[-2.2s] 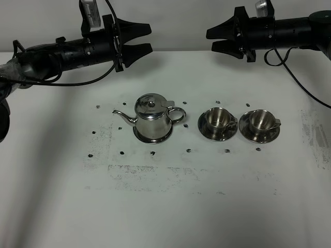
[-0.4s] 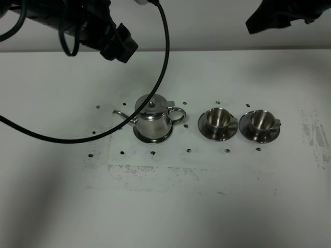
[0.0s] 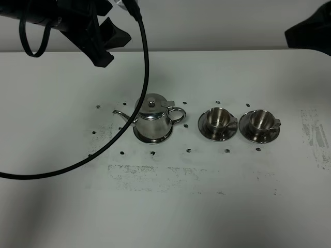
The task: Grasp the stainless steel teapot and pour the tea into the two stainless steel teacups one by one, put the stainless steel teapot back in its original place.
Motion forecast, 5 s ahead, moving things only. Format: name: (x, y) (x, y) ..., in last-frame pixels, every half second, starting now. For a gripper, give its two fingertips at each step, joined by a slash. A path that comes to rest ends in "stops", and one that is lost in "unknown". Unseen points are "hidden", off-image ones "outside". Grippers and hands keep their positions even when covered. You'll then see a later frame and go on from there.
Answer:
left gripper: (114, 27)/(130, 38) (115, 42)/(132, 56) (127, 48)/(145, 64) (132, 50)/(149, 66) (136, 52)/(153, 68) (146, 58)/(159, 76) (160, 74)/(169, 93) (170, 92)/(177, 110) (174, 104)/(180, 122) (171, 115)/(177, 134) (161, 122)/(167, 140)

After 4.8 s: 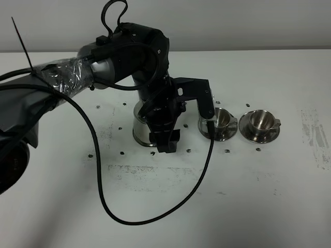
left gripper: (167, 121)/(174, 139) (156, 122)/(160, 141) (163, 110)/(173, 128) (134, 111)/(157, 122) (119, 113)/(152, 118) (119, 115)/(152, 124) (124, 120)/(155, 129) (133, 129)/(157, 134) (139, 132)/(157, 136) (141, 131)/(154, 133) (143, 129)/(150, 130)

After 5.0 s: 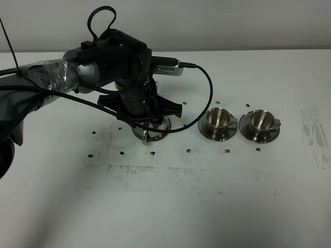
stainless steel teapot: (151, 115) (149, 109) (154, 98) (179, 83) (205, 67) (218, 75) (224, 76) (225, 79) (228, 79) (231, 79) (234, 78)
left gripper: (143, 129)/(150, 130) (139, 123)/(146, 124) (140, 111)/(147, 113) (162, 89)/(167, 93) (184, 67)/(187, 72) (196, 71)/(198, 77) (205, 67)/(205, 73) (210, 66)/(207, 71) (215, 64)/(212, 69) (220, 63)/(216, 68) (224, 62)/(220, 66)

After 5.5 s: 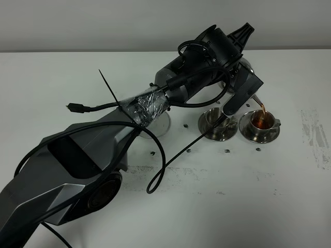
stainless steel teapot: (236, 78) (236, 78) (237, 78) (239, 77) (239, 76) (239, 77) (239, 79) (239, 70) (239, 61) (239, 55) (238, 57)
left gripper: (227, 61)/(223, 65) (228, 61)/(224, 65) (230, 61)/(226, 65) (233, 60)/(228, 64) (233, 60)/(228, 64) (231, 61)/(227, 65) (226, 63)/(222, 68) (223, 59)/(220, 64) (220, 53)/(219, 59) (217, 50)/(217, 56) (216, 52)/(216, 57)

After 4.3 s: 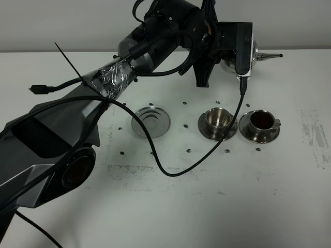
stainless steel teapot: (239, 55) (238, 56) (237, 58) (235, 59) (236, 62) (236, 65) (241, 96) (247, 129) (246, 155) (248, 158) (253, 161)
left gripper: (218, 50)/(218, 56) (217, 51)/(217, 57) (216, 52)/(215, 58) (215, 53)/(214, 59) (215, 56)/(214, 62) (215, 60)/(215, 65) (220, 93)/(220, 99) (225, 127)/(227, 133) (225, 156)/(228, 161) (228, 159)/(231, 165) (232, 162)/(236, 167)

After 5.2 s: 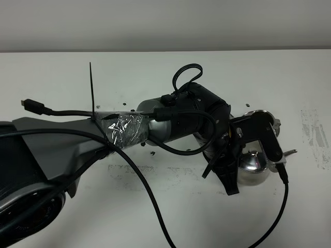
stainless steel teapot: (253, 161) (243, 139) (214, 106) (178, 71) (176, 75) (181, 80) (183, 79) (185, 79) (186, 77) (188, 76) (189, 75)
left gripper: (233, 163)/(237, 168) (222, 140)/(226, 146) (192, 107)/(195, 112) (157, 71)/(159, 76) (158, 67)/(157, 73) (167, 67)/(164, 72) (171, 65)/(168, 69) (175, 63)/(171, 67) (177, 61)/(173, 65) (180, 60)/(176, 64) (182, 59)/(178, 63)

